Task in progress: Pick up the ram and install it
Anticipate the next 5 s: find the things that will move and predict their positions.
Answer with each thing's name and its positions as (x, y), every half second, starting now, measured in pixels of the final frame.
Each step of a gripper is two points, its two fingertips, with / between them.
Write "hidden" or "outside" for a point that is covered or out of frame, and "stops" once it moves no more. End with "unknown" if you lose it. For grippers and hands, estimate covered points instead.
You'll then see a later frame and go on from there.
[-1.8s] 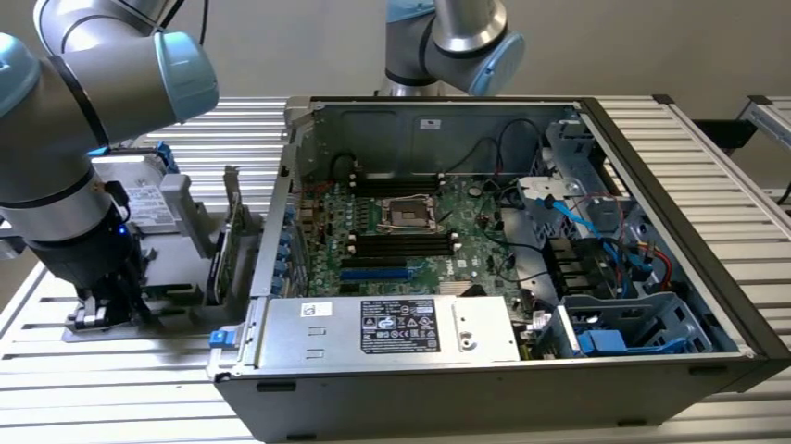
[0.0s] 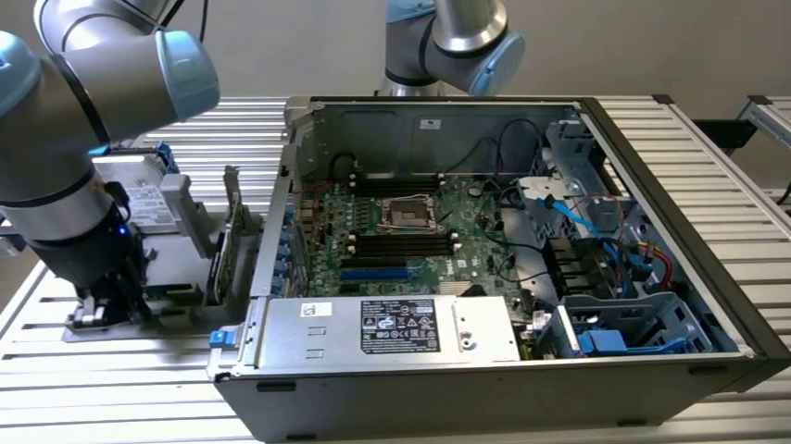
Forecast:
green RAM stick: (131, 316) (129, 313) (128, 311) (126, 309) (124, 307) (117, 302) (107, 294) (109, 286) (113, 276) (118, 265) (124, 253)
gripper: (139, 317)/(138, 320) (137, 316)/(136, 319) (136, 314)/(135, 317) (135, 312)/(134, 315) (132, 309)/(131, 311) (128, 304)/(127, 306) (121, 294)/(119, 296) (115, 282)/(114, 285) (123, 276)/(122, 279) (128, 265)/(127, 268) (135, 253)/(134, 256)

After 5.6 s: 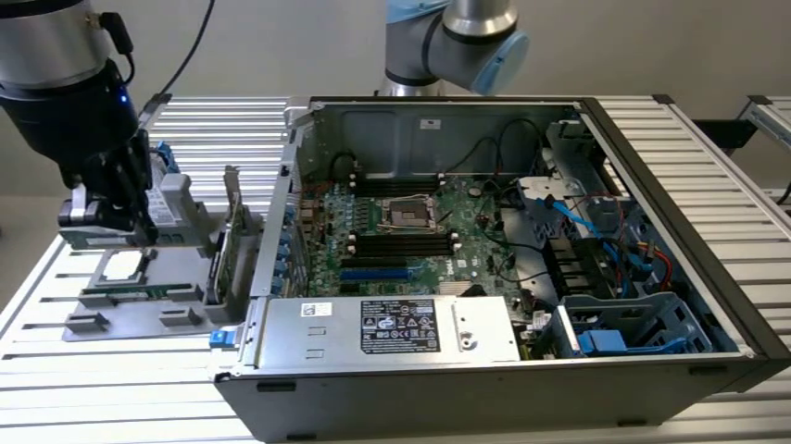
green RAM stick: (132, 237) (142, 224) (151, 212) (169, 206) (192, 205) (215, 203) (239, 201) (263, 199) (288, 197) (313, 195) (337, 191)
gripper: (144, 238)/(143, 241) (152, 225)/(151, 227) (163, 212)/(162, 214) (182, 205)/(181, 208) (206, 204)/(206, 206) (231, 202)/(230, 205) (255, 201)/(255, 203) (279, 199)/(278, 202) (302, 197)/(302, 200) (326, 195)/(326, 198) (347, 193)/(347, 195)

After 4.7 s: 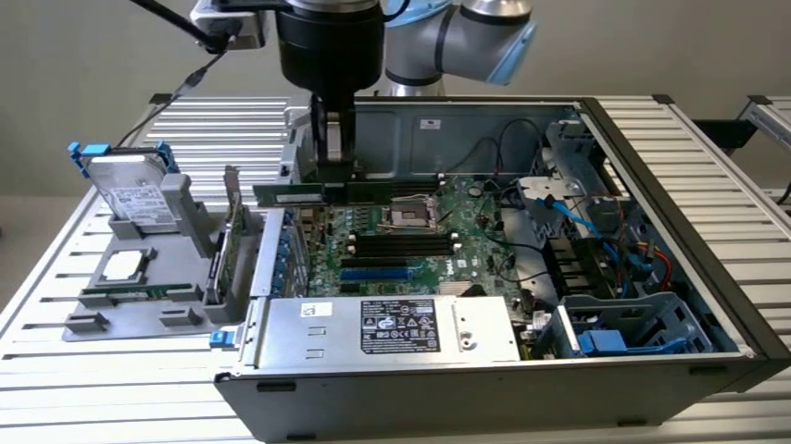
green RAM stick: (323, 194) (348, 189) (368, 186) (382, 184) (396, 184) (410, 184) (418, 186) (420, 186) (418, 186) (410, 191) (405, 196)
gripper: (335, 194)/(335, 197) (355, 191)/(355, 194) (375, 187)/(375, 189) (391, 184)/(391, 186) (405, 183)/(406, 186) (419, 183)/(419, 185) (428, 185)/(428, 187) (430, 187)/(431, 190) (428, 187)/(428, 189) (414, 190)/(414, 192) (411, 195)/(412, 197)

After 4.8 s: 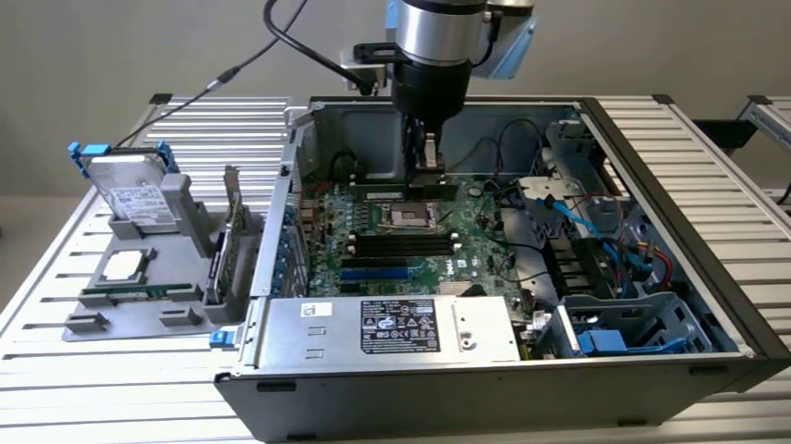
green RAM stick: (405, 194) (404, 198) (403, 203) (405, 207) (405, 211) (405, 215) (405, 219) (404, 223) (403, 227) stops
gripper: (411, 193)/(412, 195) (411, 198)/(411, 200) (411, 203)/(411, 205) (412, 207)/(412, 209) (414, 212)/(414, 214) (413, 216)/(414, 218) (413, 220)/(413, 222) (412, 224)/(413, 226) (411, 227)/(412, 229) stops

